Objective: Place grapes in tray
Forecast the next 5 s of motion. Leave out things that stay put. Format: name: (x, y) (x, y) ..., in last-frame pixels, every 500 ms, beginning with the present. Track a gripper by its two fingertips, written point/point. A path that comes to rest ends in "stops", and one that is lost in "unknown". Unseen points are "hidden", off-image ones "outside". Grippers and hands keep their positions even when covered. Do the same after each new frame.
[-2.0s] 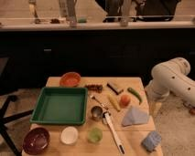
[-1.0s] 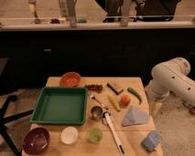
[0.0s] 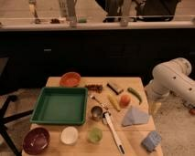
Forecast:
robot's right gripper: (150, 113)/(144, 91) (136, 109)/(130, 88) (126, 104)/(122, 84) (119, 101)/(114, 82) (119, 101)/(115, 82) (119, 101)/(114, 82) (116, 100)/(112, 82) (113, 99)/(109, 81) (110, 98)/(107, 80) (105, 98)/(102, 81) (101, 98)/(97, 82)

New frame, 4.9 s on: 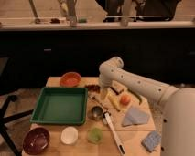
robot's right gripper: (101, 99)/(98, 82) (98, 97)/(95, 81) (97, 95)/(93, 80) (97, 96)/(94, 81) (98, 97)/(94, 83) (98, 95)/(95, 86) (100, 90)/(99, 89) (99, 88)/(99, 87) (98, 84)/(97, 83) (96, 80)/(96, 79) (96, 77)/(95, 76)

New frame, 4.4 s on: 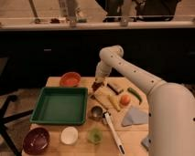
bunch of dark red grapes: (97, 86) (95, 86) (93, 85) (90, 85) (84, 92) (77, 98) (73, 102) stops
robot's right gripper: (97, 81)/(96, 80) (96, 77)/(96, 76) (95, 76)/(94, 75) (91, 79)/(90, 78) (81, 86)/(81, 85) (74, 93)/(73, 92) (72, 95)/(71, 94) (72, 95)/(71, 94) (72, 95)/(71, 94) (74, 98)/(69, 92) (76, 101)/(67, 89)

